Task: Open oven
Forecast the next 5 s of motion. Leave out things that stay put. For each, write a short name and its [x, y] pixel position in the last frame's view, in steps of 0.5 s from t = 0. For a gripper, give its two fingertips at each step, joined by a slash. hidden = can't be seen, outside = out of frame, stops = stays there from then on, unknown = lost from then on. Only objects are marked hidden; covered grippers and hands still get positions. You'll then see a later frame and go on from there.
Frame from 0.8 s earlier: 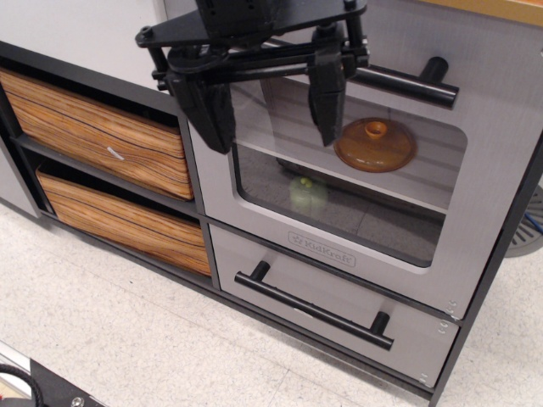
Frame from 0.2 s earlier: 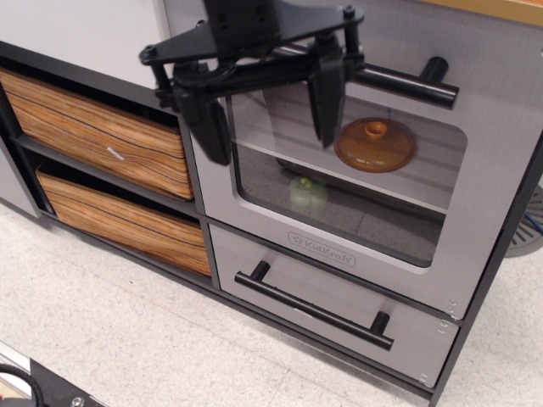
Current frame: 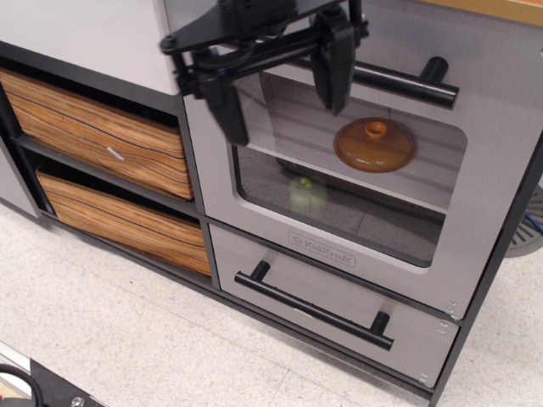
grey oven door with window and black handle: [344, 140] [344, 140] [344, 140] [344, 140] [344, 140] [332, 149] [320, 158] [309, 167] [307, 166] [307, 166] [304, 187]
black two-finger gripper: [241, 144]/[336, 114] [275, 123]/[337, 73] [299, 111]/[340, 53] [304, 124]/[344, 62] [313, 138]/[350, 68] [289, 146]/[339, 80] [264, 154]/[328, 92] [240, 161]/[318, 104] [186, 116]/[274, 63] [175, 49]/[266, 10] [185, 63]/[273, 27]

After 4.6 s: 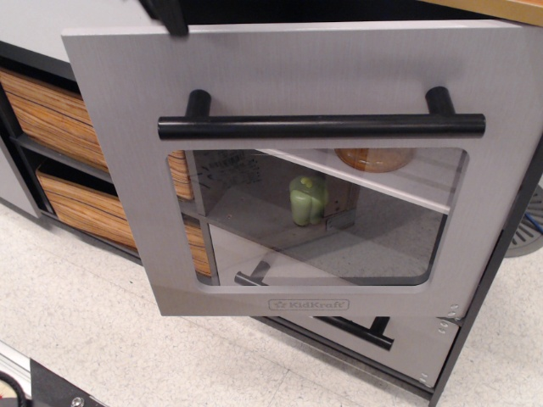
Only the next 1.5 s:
grey oven door with window and black handle: [307, 167] [303, 191] [299, 216] [312, 262]
black two-finger gripper: [179, 35]/[270, 0] [186, 70]/[273, 34] [194, 105]/[277, 67] [239, 162]/[315, 120]

